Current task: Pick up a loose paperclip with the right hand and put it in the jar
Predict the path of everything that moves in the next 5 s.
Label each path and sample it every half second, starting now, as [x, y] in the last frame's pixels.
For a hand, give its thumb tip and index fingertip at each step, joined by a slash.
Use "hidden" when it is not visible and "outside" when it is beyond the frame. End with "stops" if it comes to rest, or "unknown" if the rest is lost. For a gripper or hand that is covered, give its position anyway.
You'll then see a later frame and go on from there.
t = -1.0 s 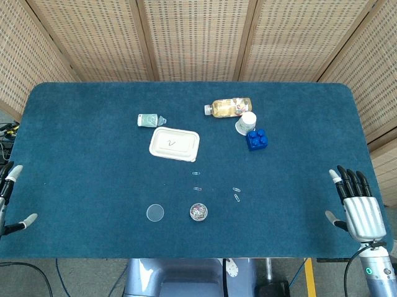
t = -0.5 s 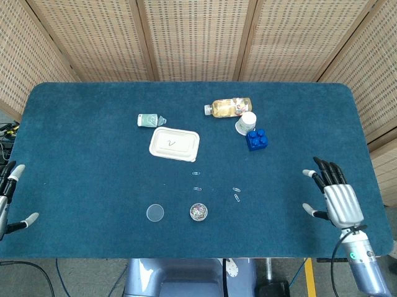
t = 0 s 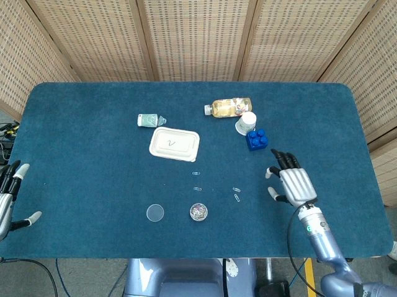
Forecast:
right robot hand: [269, 189]/[267, 177] [241, 191]/[239, 184] [236, 193]/[235, 187] [236, 193]/[233, 188] [235, 192]/[233, 188] [239, 190]/[238, 187] [231, 193]/[229, 190] [206, 210]/[202, 206] [194, 210]/[191, 206] [190, 210]/[186, 206] [205, 207]/[193, 195]

